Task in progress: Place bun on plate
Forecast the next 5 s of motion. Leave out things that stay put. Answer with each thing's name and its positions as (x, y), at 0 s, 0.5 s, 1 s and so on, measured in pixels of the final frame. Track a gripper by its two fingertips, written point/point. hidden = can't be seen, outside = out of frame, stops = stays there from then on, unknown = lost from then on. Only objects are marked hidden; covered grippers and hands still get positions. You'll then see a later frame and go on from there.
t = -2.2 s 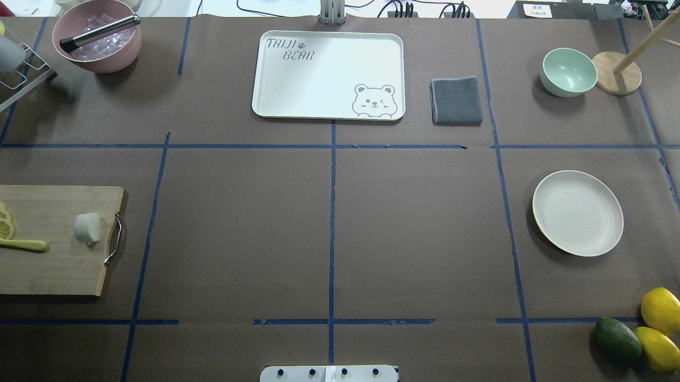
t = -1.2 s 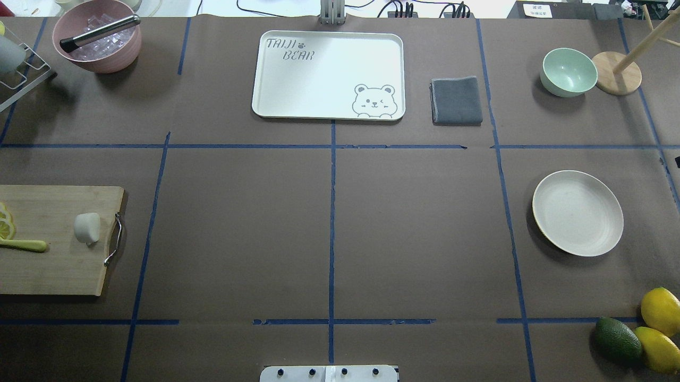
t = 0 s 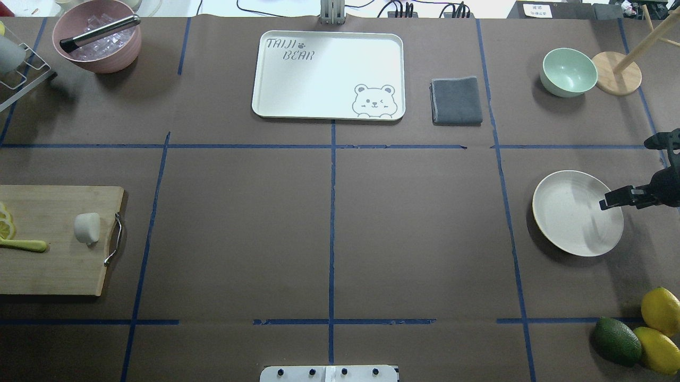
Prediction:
round white plate: (577, 213) (575, 213) (552, 203) (487, 175) (376, 165) (325, 193) (319, 210) stops
robot's right gripper: (599, 209)/(630, 208) (603, 211)/(616, 210) (596, 203)/(598, 203) (528, 167)/(529, 168) (415, 169)/(417, 169) (363, 199)/(365, 200) (362, 214)/(363, 214) (358, 206)/(377, 209) (395, 154)/(432, 162) (518, 128)/(560, 124) (663, 142)/outside

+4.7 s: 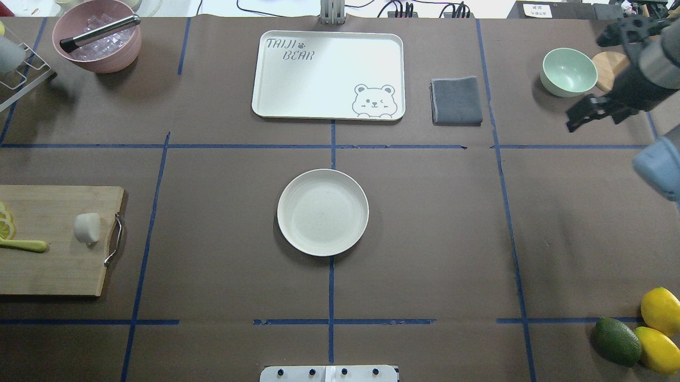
white bun: (87, 228) (87, 228) (87, 228) (87, 228) (87, 228) (87, 228) (87, 228) (87, 228) (87, 228) (88, 227) (99, 220)
robot's left gripper: outside outside outside outside outside outside/(40, 187) (38, 216)/(79, 217) (56, 230)/(96, 231) (70, 226)/(107, 227) (85, 226)/(101, 227) (99, 218)/(114, 219)
robot's right gripper: (582, 130)/(624, 121) outside outside stops

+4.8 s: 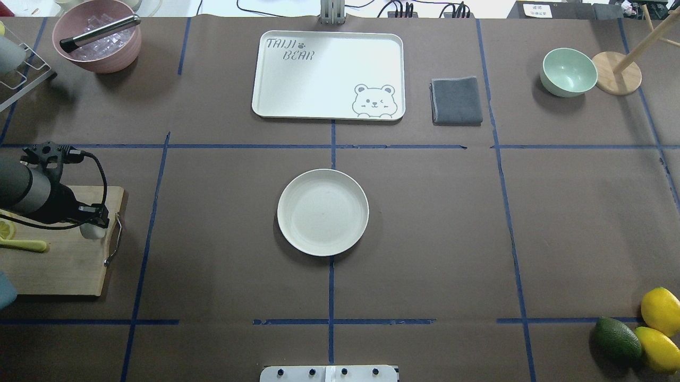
white bun: (92, 224) (114, 212) hidden hidden hidden (326, 228) stops
robot's left gripper: (91, 223)/(106, 223) (132, 199)/(146, 200) (210, 182)/(225, 182) (295, 203)/(310, 202) (317, 228)/(336, 226) (303, 218)/(343, 216) (227, 183)/(269, 188) (42, 140)/(83, 155) outside outside outside

